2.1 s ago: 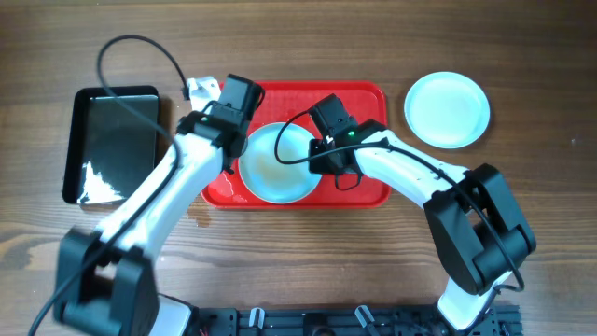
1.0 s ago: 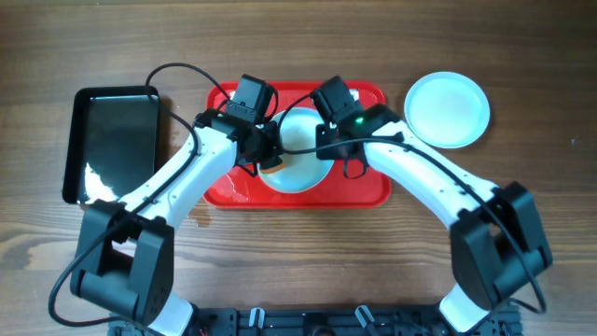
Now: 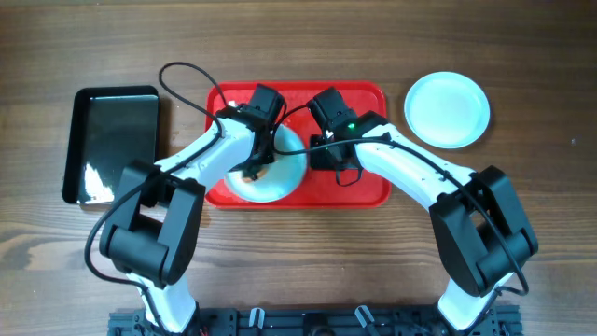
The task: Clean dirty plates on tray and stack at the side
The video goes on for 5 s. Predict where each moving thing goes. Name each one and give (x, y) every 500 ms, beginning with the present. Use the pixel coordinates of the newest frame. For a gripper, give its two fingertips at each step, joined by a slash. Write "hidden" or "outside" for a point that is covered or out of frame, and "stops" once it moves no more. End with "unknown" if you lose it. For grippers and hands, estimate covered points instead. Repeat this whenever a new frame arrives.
light blue plate: (266, 162) (247, 161) (246, 161) (253, 161) (267, 161) (270, 160) (273, 160) (274, 159) (276, 159) (295, 150) (341, 98)
green and orange sponge: (254, 170) (235, 172) (235, 172) (239, 171) (246, 166) hidden (256, 155) (262, 168) (250, 165) hidden (258, 164)
robot's left gripper: (246, 159)/(246, 159) (223, 159)/(223, 159) (225, 159)/(225, 159) (232, 159)/(232, 159) (238, 156)/(238, 156) (218, 141)/(218, 141) (251, 145)/(251, 145) (262, 163)/(262, 163) (233, 152)/(233, 152) (227, 137)/(227, 137) (257, 150)/(257, 150)
robot's right gripper: (324, 160)/(324, 160) (305, 151)/(312, 151) (280, 157)/(291, 157) (293, 161)/(293, 161) (308, 162)/(309, 162) (314, 161)/(314, 161) (316, 161)/(316, 161) (316, 161)/(317, 161) (316, 161)/(316, 161) (336, 158)/(337, 158) (389, 90)/(389, 90)

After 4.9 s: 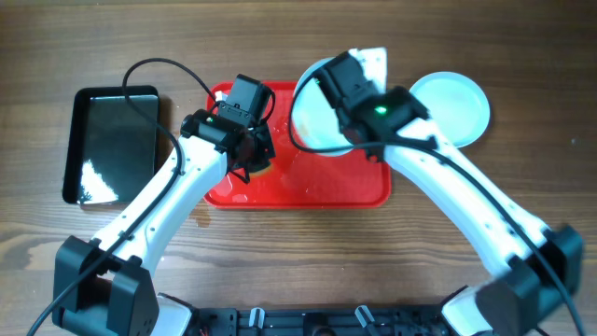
light blue plate: (335, 106) (366, 64) (373, 66) (351, 93) (320, 118) (289, 143) (282, 146) (276, 151) (324, 110) (372, 70) (373, 53)
green and orange sponge: (257, 163) (259, 165) (260, 165) (266, 165) (276, 165) (285, 164) (257, 145) (222, 123) (233, 147) (243, 172) (246, 176)
robot's left gripper: (256, 150)/(256, 150) (258, 151)/(258, 151) (258, 151)/(258, 151) (259, 147)/(260, 147) (270, 146)/(270, 146) (288, 152)/(288, 152) (251, 151)/(251, 151) (221, 136)/(221, 136) (234, 151)/(234, 151) (238, 165)/(238, 165) (238, 164)/(238, 164)
robot's right gripper: (377, 101)/(377, 101) (411, 57)/(411, 57) (412, 53)/(412, 53) (376, 117)/(376, 117) (336, 148)/(336, 148) (324, 148)/(325, 149) (319, 151)/(319, 151) (317, 154)/(317, 154) (365, 95)/(365, 95) (429, 62)/(429, 62) (406, 56)/(406, 56)

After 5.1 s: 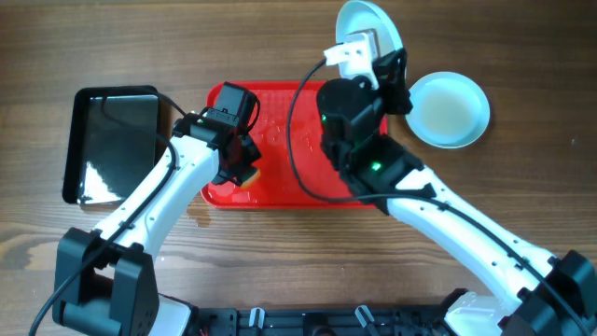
light blue plate: (371, 51) (371, 62) (344, 109) (451, 86) (447, 109) stops
green and orange sponge: (246, 175) (246, 175) (246, 175) (247, 174) (245, 171) (215, 159) (135, 150) (126, 155) hidden hidden hidden
robot's left gripper: (239, 163)/(239, 163) (239, 163)/(239, 163) (239, 163)/(239, 163) (239, 161)/(240, 161) (240, 160)/(240, 160) (207, 147)/(207, 146) (109, 151)/(115, 134) (119, 161)/(131, 124) (172, 147)/(200, 116) (197, 150)/(229, 124) (197, 150)/(229, 124)
robot's right gripper: (403, 51)/(404, 51) (404, 59)/(405, 59) (390, 101)/(391, 101) (490, 108)/(490, 109) (471, 107)/(486, 121) (377, 102)/(403, 118) (318, 135)/(352, 144) (315, 155)/(353, 162) (374, 211)/(418, 212) (393, 221)/(439, 221) (398, 219)/(444, 221)

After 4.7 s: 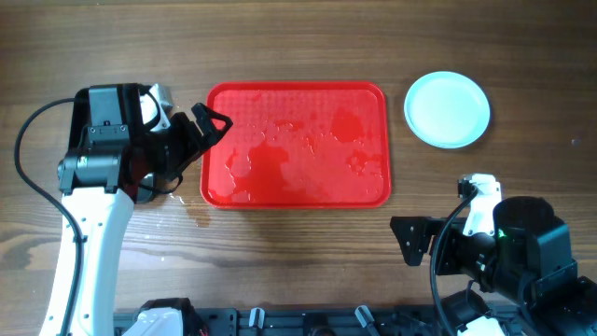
robot's left gripper: (197, 150)/(229, 124) (197, 150)/(229, 124) (197, 150)/(229, 124) (197, 150)/(229, 124) (197, 150)/(229, 124) (197, 150)/(229, 124) (185, 155)/(221, 129) (180, 160)/(219, 151) (172, 164)/(218, 171) (160, 180)/(204, 178) (159, 178)/(208, 180)
robot's right gripper: (393, 220)/(439, 220) (429, 196)/(475, 204) (428, 176)/(471, 171) (416, 176)/(460, 169) (414, 178)/(464, 167) (408, 181)/(458, 166) stops

